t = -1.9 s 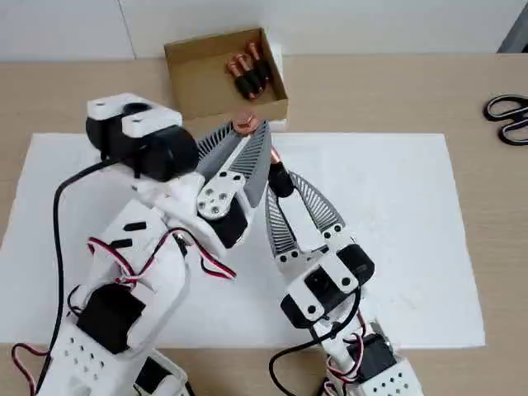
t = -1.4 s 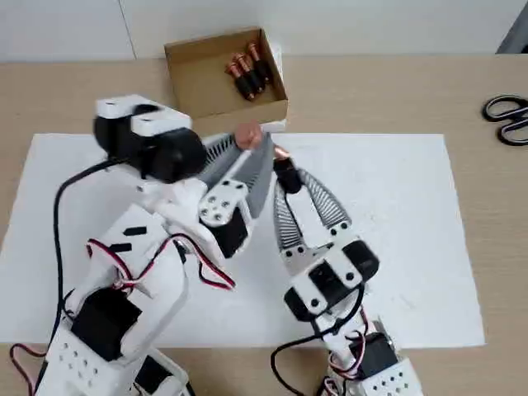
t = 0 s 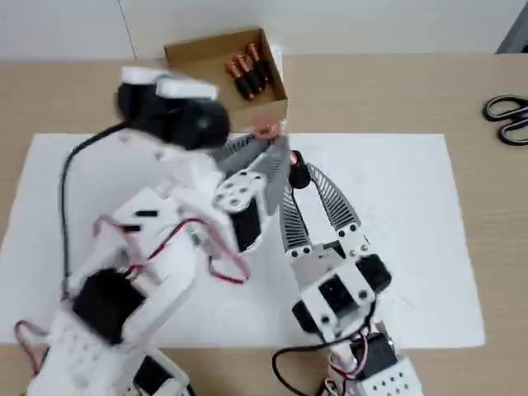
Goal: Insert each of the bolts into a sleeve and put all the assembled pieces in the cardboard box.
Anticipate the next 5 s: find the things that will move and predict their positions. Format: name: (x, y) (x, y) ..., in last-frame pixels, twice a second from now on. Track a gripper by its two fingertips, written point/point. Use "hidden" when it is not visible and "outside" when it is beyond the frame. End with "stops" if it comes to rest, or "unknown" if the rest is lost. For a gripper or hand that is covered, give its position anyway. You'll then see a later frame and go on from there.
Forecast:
copper bolt: (279, 144) (289, 162) (297, 177) (291, 181) (287, 186) (313, 175) (343, 151) (308, 111) (257, 68) (224, 49) (217, 66)
black sleeve: (298, 170) (297, 172) (296, 175) (289, 178) (285, 182) (312, 171) (342, 148) (308, 111) (257, 69) (224, 51) (218, 66)
left gripper: (266, 133)/(287, 135) (278, 144)/(317, 156) (272, 148)/(326, 167) (198, 127)/(254, 138) (138, 182)/(154, 185) (147, 185)/(153, 186) (154, 174)/(161, 175) stops
right gripper: (287, 174)/(309, 163) (287, 175)/(309, 164) (286, 177)/(308, 166) (278, 181)/(299, 169) (274, 185)/(295, 174) (302, 173)/(323, 164) (330, 149)/(356, 141) (296, 112)/(320, 103) (246, 73)/(268, 62) (215, 55)/(232, 43) (212, 67)/(224, 56)

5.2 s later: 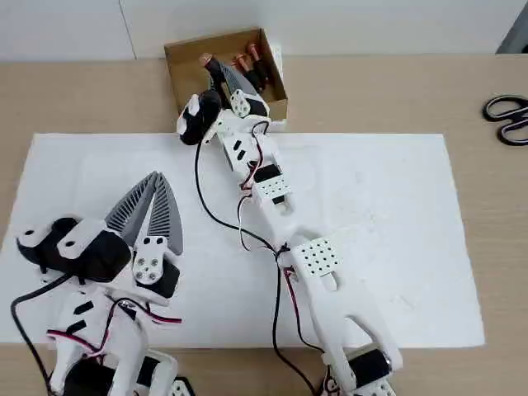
copper bolt: (214, 73) (225, 90) hidden (226, 94) stops
black sleeve: (215, 72) (223, 88) hidden (224, 92) stops
left gripper: (155, 172)/(162, 172) (155, 171)/(161, 172) (154, 171)/(161, 172) (155, 171)/(162, 172) (157, 174)/(163, 175) (161, 182)/(167, 183) (174, 190)/(180, 192) (146, 204)/(152, 206) (141, 214)/(146, 216) (143, 223)/(149, 224) (146, 232)/(152, 233)
right gripper: (210, 73)/(220, 62) (213, 61)/(235, 43) (210, 15)/(224, 5) outside outside (285, 136)/(334, 111) (308, 192)/(343, 169) (320, 228)/(340, 216) (321, 234)/(338, 226) stops

